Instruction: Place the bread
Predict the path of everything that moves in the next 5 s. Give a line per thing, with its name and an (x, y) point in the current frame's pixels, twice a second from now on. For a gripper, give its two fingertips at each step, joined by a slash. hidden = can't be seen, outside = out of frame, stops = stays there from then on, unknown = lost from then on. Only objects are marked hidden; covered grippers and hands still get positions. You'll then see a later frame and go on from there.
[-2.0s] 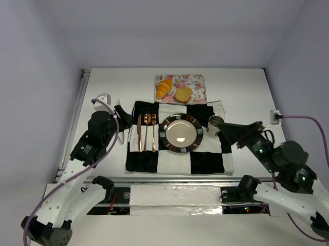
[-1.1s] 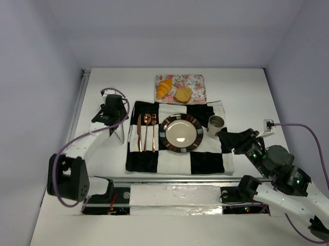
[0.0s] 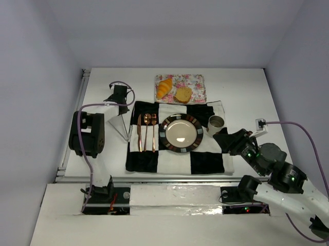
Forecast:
metal tongs: (118, 117) (107, 92) (144, 109) (150, 111) (154, 112) (157, 115) (157, 114) (155, 117) (162, 107) (178, 101) (189, 99)
robot's left gripper: (121, 111)/(121, 110) (114, 80)/(115, 80) (148, 100)/(149, 100) (155, 103)/(155, 103) (158, 104)/(157, 104) (160, 106)/(160, 106) (160, 107)/(160, 108) (161, 108)/(160, 111) (160, 110)/(163, 115) (152, 114)/(162, 120) (142, 125)/(156, 130)
robot's right gripper: (214, 134)/(218, 135) (192, 133)/(192, 133) (163, 127)/(172, 125) (153, 135)/(159, 132) (157, 140)/(161, 135) (146, 139)/(151, 135) (150, 132)/(153, 130) (153, 131)/(156, 130) (158, 120)/(161, 120) (175, 110)/(180, 112) (187, 104)/(194, 108)

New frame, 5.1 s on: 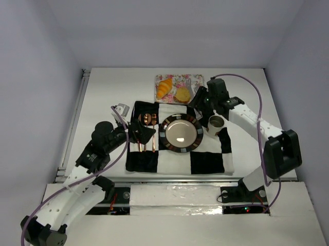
metal tongs: (191, 98) (192, 101) (192, 104) (194, 113) (193, 138) (189, 127) (173, 97) (171, 94) (172, 98) (189, 110) (205, 142)
bread slice: (184, 95) (184, 95) (182, 95) (177, 100) (174, 128) (174, 134) stops
croissant: (164, 88) (164, 88) (164, 88) (164, 88) (164, 88) (164, 88) (164, 88) (164, 88) (164, 88) (176, 93) (189, 126)
robot's right gripper: (188, 105)/(195, 108) (190, 107)/(196, 110) (189, 110)/(191, 111) (191, 122)/(193, 123) (191, 152)/(193, 153) (185, 136)/(191, 138) (171, 104)/(177, 106) (169, 102)/(176, 104) (170, 106)/(172, 106) (185, 117)/(188, 117) (202, 152)/(205, 152)

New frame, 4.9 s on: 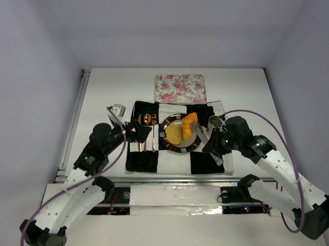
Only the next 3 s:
metal tongs: (205, 141) (204, 143) (211, 113) (229, 97) (240, 104) (242, 105) (242, 105)
croissant: (189, 125) (188, 131) stops
robot's left gripper: (136, 124)/(151, 127) (135, 123)/(150, 127) (134, 123)/(150, 127) (133, 123)/(148, 127) (134, 123)/(149, 128) (135, 123)/(150, 128) (133, 116)/(149, 120)
robot's right gripper: (202, 150)/(205, 151) (200, 152)/(207, 154) (203, 131)/(209, 133) (228, 102)/(233, 105) (233, 110)/(245, 114) (237, 86)/(246, 92) (221, 126)/(221, 126)

